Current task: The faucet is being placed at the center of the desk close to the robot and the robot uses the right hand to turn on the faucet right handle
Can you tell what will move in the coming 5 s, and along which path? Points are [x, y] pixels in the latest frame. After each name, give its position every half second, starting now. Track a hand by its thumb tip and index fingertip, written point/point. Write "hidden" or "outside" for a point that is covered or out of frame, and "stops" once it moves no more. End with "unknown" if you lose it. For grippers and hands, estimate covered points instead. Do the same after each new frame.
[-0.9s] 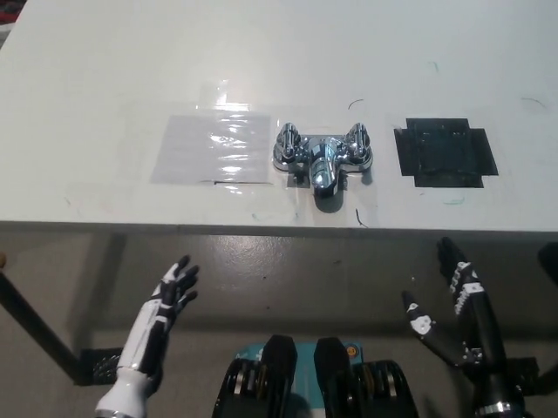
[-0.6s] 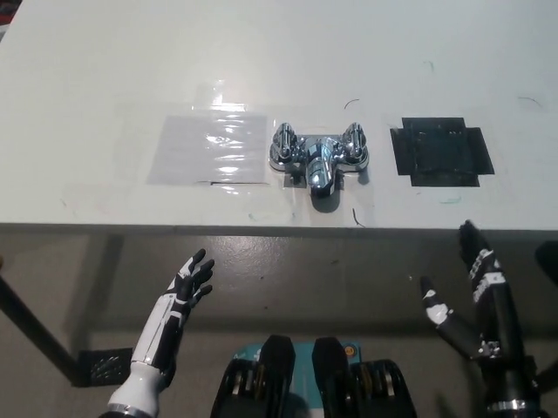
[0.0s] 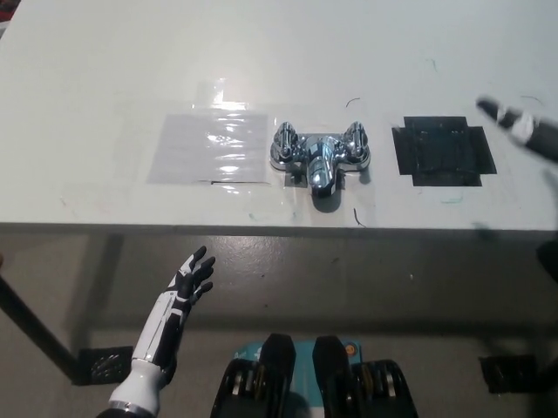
chrome faucet lever handle: [357, 140] [357, 140] [357, 140] [357, 140] [357, 140] [357, 140] [357, 140] [357, 140] [358, 140] [361, 139] [373, 134]
left robot hand: [189, 275]/[205, 247] [187, 279]/[203, 251] [186, 286]/[201, 259] [180, 290]/[194, 261] [176, 292]/[190, 262] [174, 291]/[188, 260] [172, 289]/[186, 258] [172, 284]/[186, 253] stops
right robot hand: [479, 102]/[545, 35] [457, 0]/[497, 0] [307, 60]/[318, 0] [317, 83]/[316, 13] [329, 106]/[321, 33] [344, 133]/[335, 67] [351, 145]/[345, 83] [351, 150]/[344, 91] [351, 153]/[350, 98] [355, 150]/[364, 99] [377, 154]/[397, 95]

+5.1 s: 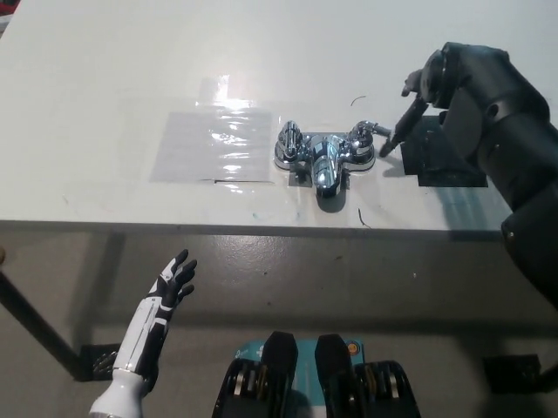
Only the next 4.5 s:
left robot hand: [173, 281]/[187, 251] [173, 277]/[187, 246] [177, 262]/[190, 233] [181, 259]/[193, 231] [184, 256]/[196, 229] [188, 251]/[199, 225] [190, 242]/[202, 216] [194, 233]/[206, 207] [204, 234]/[217, 208] [201, 292]/[215, 265]
right robot hand: [382, 155]/[404, 94] [438, 128]/[446, 72] [461, 30]/[488, 0] [457, 72]/[492, 4] [434, 157]/[475, 78] [422, 197]/[467, 99] [410, 251]/[474, 150] [422, 269]/[484, 198] [442, 286]/[505, 223] [439, 330]/[489, 273]

